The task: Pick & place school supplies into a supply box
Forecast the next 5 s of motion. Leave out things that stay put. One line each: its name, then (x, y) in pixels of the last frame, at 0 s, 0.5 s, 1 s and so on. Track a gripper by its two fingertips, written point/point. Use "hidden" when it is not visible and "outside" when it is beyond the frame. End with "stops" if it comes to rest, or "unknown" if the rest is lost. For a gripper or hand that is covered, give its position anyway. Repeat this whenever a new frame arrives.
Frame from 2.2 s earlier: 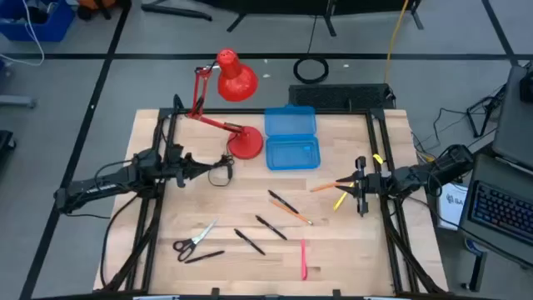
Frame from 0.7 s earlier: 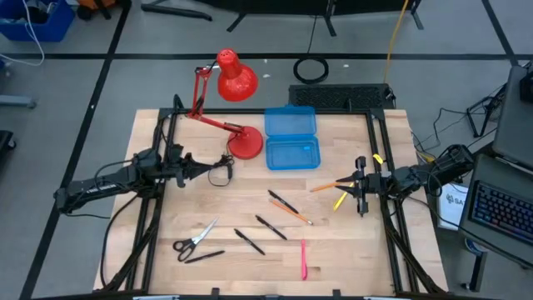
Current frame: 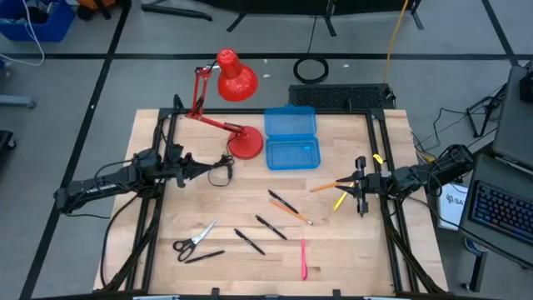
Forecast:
robot's right gripper: (334, 187)/(334, 183) (335, 187)/(335, 183) (335, 187)/(334, 183) (334, 184)/(334, 182) (331, 183)/(331, 180) (312, 191)/(312, 187) (325, 192)/(325, 189) (328, 191)/(328, 186) (329, 191)/(330, 183) stops

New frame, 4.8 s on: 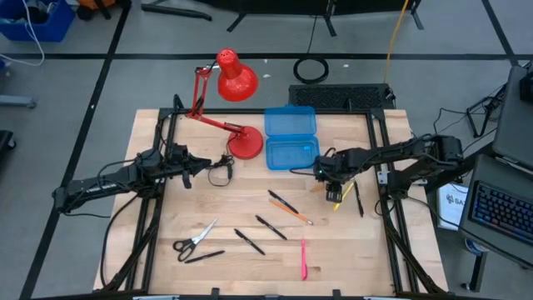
orange pencil: (332, 186) (332, 186) (332, 186) (334, 187) (332, 187) (329, 186) (323, 184) (313, 181) (305, 171) (298, 154) (297, 150)
robot's right gripper: (329, 189)/(330, 182) (330, 190)/(331, 183) (329, 190)/(330, 187) (329, 189)/(329, 188) (328, 187)/(328, 187) (326, 187)/(326, 186) (318, 184)/(318, 184) (309, 181)/(309, 181) (297, 171)/(297, 171) (291, 150)/(291, 150) (289, 149)/(289, 149)

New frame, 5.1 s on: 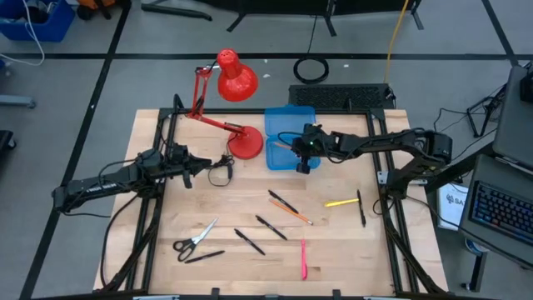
robot's right gripper: (291, 149)/(291, 149) (293, 152)/(293, 152) (292, 154)/(292, 151) (285, 152)/(286, 147) (281, 171)/(282, 166) (290, 196)/(291, 190) (295, 197)/(296, 191) (304, 206)/(304, 201) (307, 214)/(308, 209) (325, 214)/(326, 209) (342, 212)/(343, 206)

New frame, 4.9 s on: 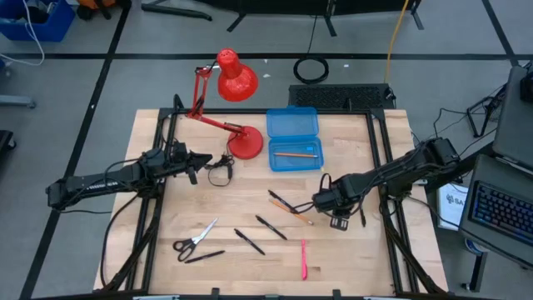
yellow pen: hidden hidden hidden hidden (332, 217) (321, 212) stops
robot's right gripper: (342, 212)/(343, 207) (338, 206)/(340, 197) (335, 202)/(337, 192) (336, 201)/(338, 191) (339, 201)/(340, 191) (321, 202)/(327, 194) (313, 211)/(321, 207) (312, 211)/(322, 211) (321, 209)/(331, 209) (318, 210)/(327, 209) (318, 212)/(327, 211)

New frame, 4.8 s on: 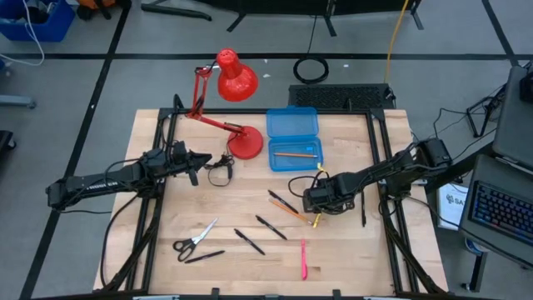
yellow pen: (321, 212) (321, 213) (321, 213) (321, 211) (321, 209) (324, 197) hidden hidden hidden (303, 149) (301, 149)
robot's right gripper: (317, 212)/(327, 211) (319, 211)/(324, 210) (321, 209)/(322, 209) (321, 206)/(322, 205) (323, 204)/(323, 203) (324, 194)/(325, 193) (322, 186)/(323, 185) (310, 165)/(310, 164) (304, 146)/(304, 145) (302, 148)/(302, 147) (297, 148)/(297, 147)

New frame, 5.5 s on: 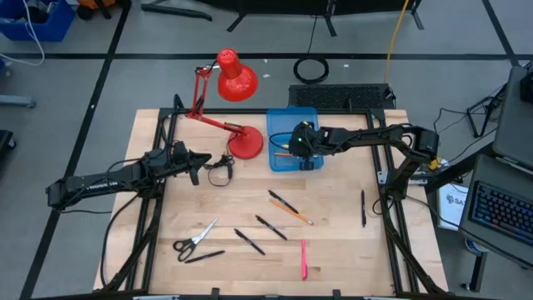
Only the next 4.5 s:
robot's right gripper: (296, 147)/(296, 146) (295, 147)/(295, 145) (290, 147)/(290, 143) (284, 146)/(285, 142) (274, 154)/(274, 151) (265, 164)/(265, 163) (265, 189)/(265, 189) (286, 210)/(286, 210) (294, 223)/(294, 223) (302, 223)/(304, 217)

